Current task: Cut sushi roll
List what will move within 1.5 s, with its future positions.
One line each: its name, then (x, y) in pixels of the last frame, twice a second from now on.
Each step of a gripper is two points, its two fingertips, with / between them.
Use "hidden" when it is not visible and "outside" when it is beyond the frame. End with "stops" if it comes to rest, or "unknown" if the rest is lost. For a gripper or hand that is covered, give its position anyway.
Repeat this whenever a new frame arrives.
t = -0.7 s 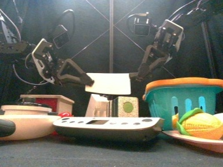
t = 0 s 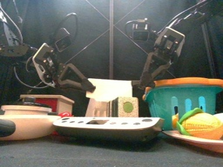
white rectangular cutting blade: (109, 90) (109, 90) (109, 94) (109, 98)
left gripper: (95, 90)/(94, 88) (95, 89)/(94, 88) (94, 95)/(94, 93) (94, 100)/(93, 98)
right gripper: (132, 83)/(132, 82) (132, 83)/(132, 82) (132, 87)/(132, 86) (131, 90)/(132, 89)

